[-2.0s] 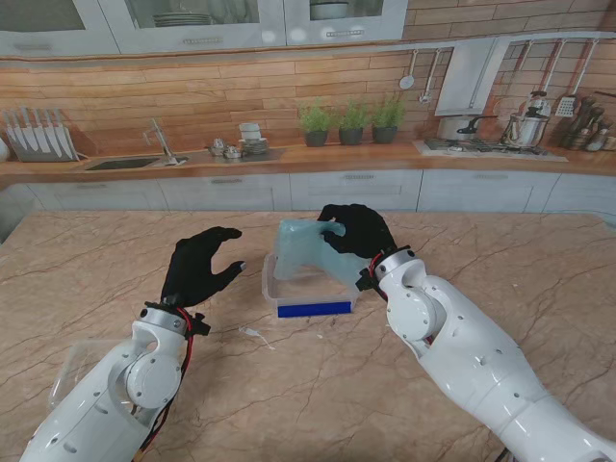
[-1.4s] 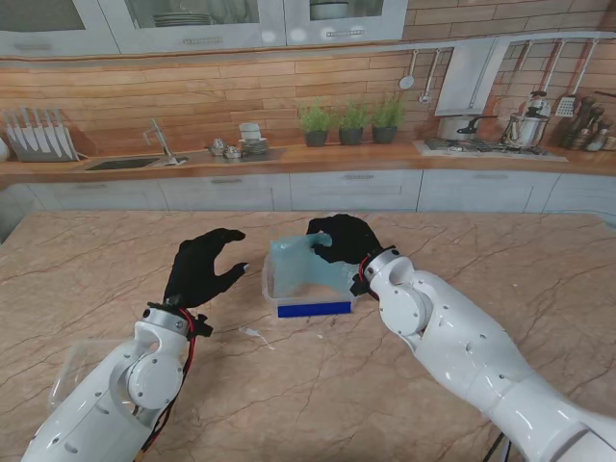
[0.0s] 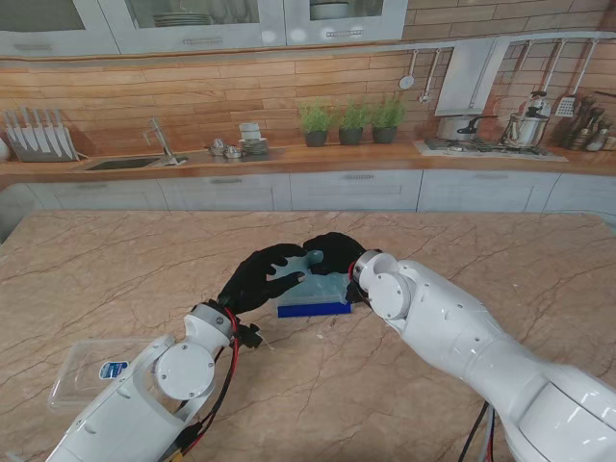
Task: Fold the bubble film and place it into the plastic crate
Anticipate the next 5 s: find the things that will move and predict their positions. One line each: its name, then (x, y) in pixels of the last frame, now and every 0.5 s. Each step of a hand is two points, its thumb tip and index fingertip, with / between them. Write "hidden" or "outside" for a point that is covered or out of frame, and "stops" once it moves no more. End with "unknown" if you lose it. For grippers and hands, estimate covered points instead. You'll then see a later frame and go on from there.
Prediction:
left black-gloved robot hand: (303, 277)/(305, 252) (313, 278)/(312, 257) (317, 279)/(315, 259) (317, 277)/(314, 259) (317, 274)/(314, 260) (318, 270)/(314, 259) (319, 265)/(314, 261) (319, 267)/(311, 269) (320, 268)/(312, 269) stops
right black-gloved robot hand: (311, 269)/(304, 249) (310, 271)/(302, 252) (310, 272)/(307, 252) (318, 263)/(316, 249) (327, 254)/(326, 245) (329, 263)/(326, 257) (324, 276)/(319, 266) (321, 284)/(315, 271) (323, 284)/(317, 270) (328, 282)/(321, 266) (329, 285)/(322, 269)

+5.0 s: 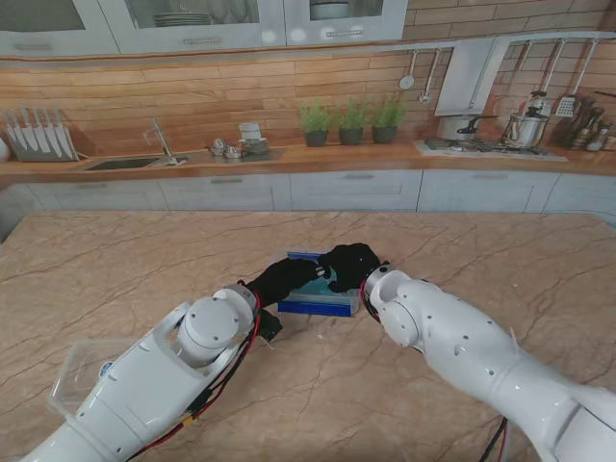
left black-gloved robot hand: (322, 271)/(317, 268) (324, 269)/(319, 264) (323, 269)/(320, 262) (324, 269)/(323, 260) (324, 269)/(325, 259) (322, 266)/(322, 257) (320, 262)/(320, 254) (274, 277)/(270, 264) (227, 293)/(219, 274) (162, 328)/(133, 310) (134, 339)/(98, 324)
right black-gloved robot hand: (329, 285)/(322, 269) (325, 281)/(320, 264) (324, 278)/(319, 261) (323, 281)/(319, 263) (323, 280)/(319, 263) (325, 266)/(324, 251) (329, 253)/(331, 241) (335, 267)/(339, 248) (340, 280)/(346, 255) (348, 296)/(355, 268) (349, 299)/(358, 270)

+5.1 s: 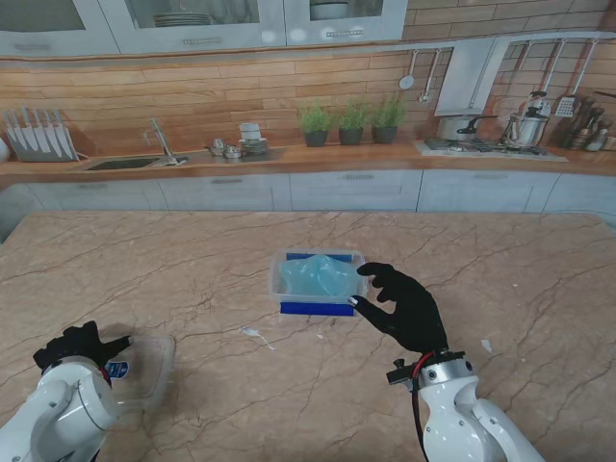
clear plastic lid with blue label: (112, 373) (111, 374) (122, 372) (153, 367) (172, 376) (191, 386) (213, 394) (233, 399) (251, 397) (279, 386) (297, 379)
left black-gloved robot hand: (131, 340)/(94, 325) (119, 355)/(81, 340) (121, 360)/(86, 343) (135, 359)/(116, 335) (144, 363)/(142, 335) (163, 366)/(164, 338) (184, 369)/(185, 342) (207, 369)/(206, 341) (229, 365)/(225, 336) (254, 358)/(248, 329) (271, 352)/(262, 323)
right black-gloved robot hand: (349, 299)/(358, 270) (348, 301)/(356, 272) (347, 297)/(354, 270) (348, 293)/(355, 269) (349, 293)/(357, 268) (353, 293)/(360, 267) (357, 293)/(365, 267) (358, 293)/(366, 267) (359, 293)/(367, 268) stops

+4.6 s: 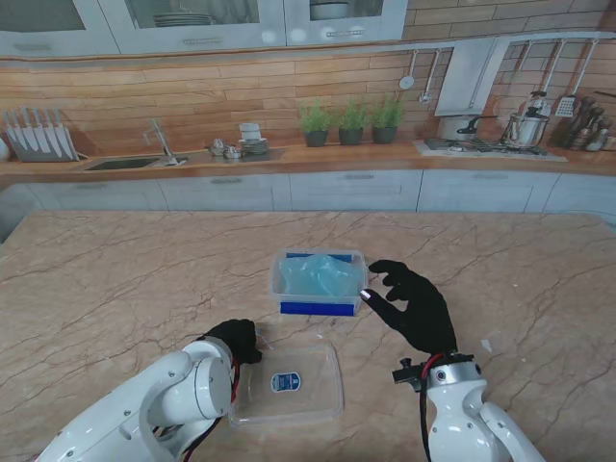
clear plastic lid with blue label: (285, 384) (301, 378) (314, 374) (321, 372) (321, 372) (321, 372) (321, 372) (321, 372) (322, 372) (327, 372) (330, 373)
left black-gloved robot hand: (260, 356)/(252, 327) (275, 351)/(265, 322) (287, 345)/(275, 317) (294, 339)/(279, 315) (293, 332)/(276, 316) (284, 329)/(268, 324) (273, 345)/(254, 342) (275, 344)/(253, 345) (284, 344)/(263, 351) (291, 344)/(270, 354) (295, 345)/(273, 357)
right black-gloved robot hand: (362, 293)/(370, 268) (363, 291)/(370, 268) (365, 291)/(371, 268) (366, 291)/(372, 268) (367, 292)/(373, 272) (366, 302)/(373, 290) (363, 331)/(375, 327) (363, 353)/(385, 349) (359, 357)/(381, 359) stops

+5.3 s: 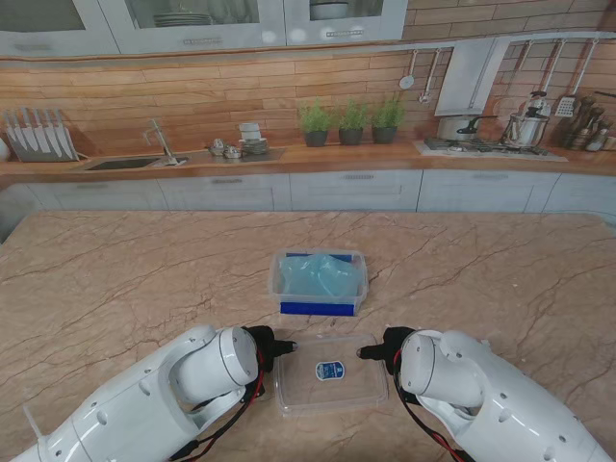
clear plastic lid with blue label: (330, 373) (331, 375) (328, 377) (324, 377) (321, 373) (317, 364) (315, 349) (315, 322) (316, 286) (316, 267) (316, 265)
left black-gloved robot hand: (295, 346)/(274, 358) (296, 346)/(275, 358) (295, 346)/(272, 359) (294, 345)/(269, 359) (289, 339)/(267, 356) (282, 329)/(261, 347) (279, 315)/(258, 333) (280, 288)/(259, 306) (282, 251)/(262, 270) (284, 231)/(264, 250) (286, 228)/(266, 248)
right black-gloved robot hand: (358, 353)/(384, 363) (353, 353)/(382, 362) (351, 357)/(380, 366) (348, 359)/(378, 369) (346, 358)/(376, 369) (342, 349)/(372, 360) (341, 334)/(372, 346) (341, 306)/(371, 319) (341, 267)/(371, 282) (341, 248)/(370, 264) (341, 249)/(369, 265)

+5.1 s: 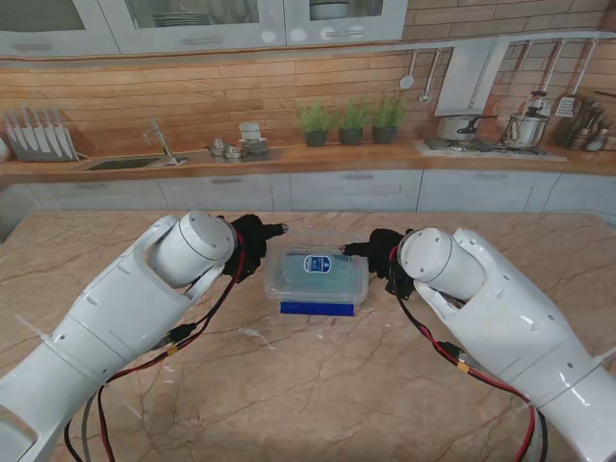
light blue bubble film: (319, 276) (319, 276) (319, 276) (319, 276) (319, 276) (319, 276) (319, 277) (318, 283) (309, 299) stops
clear plastic crate with blue latches: (318, 282) (318, 282) (318, 282) (318, 282) (318, 282) (318, 282) (318, 283) (315, 289) (306, 303) stops
clear plastic lid with blue label: (317, 266) (318, 266) (319, 270) (319, 274) (319, 273) (319, 273) (319, 274) (316, 280) (306, 293) stops
left black-gloved robot hand: (287, 228)/(267, 248) (289, 230)/(269, 250) (289, 239)/(270, 258) (286, 253)/(267, 269) (281, 248)/(265, 264) (269, 259)/(255, 276) (268, 275)/(256, 293) (280, 289)/(269, 308) (281, 297)/(266, 314) (285, 300)/(265, 315) (289, 301)/(268, 317)
right black-gloved robot hand: (341, 249)/(369, 266) (342, 249)/(369, 267) (345, 257)/(371, 275) (350, 262)/(372, 281) (358, 259)/(375, 277) (355, 239)/(373, 253) (337, 232)/(361, 248) (325, 247)/(349, 261) (328, 278)/(354, 292) (334, 296)/(357, 311) (340, 287)/(354, 299)

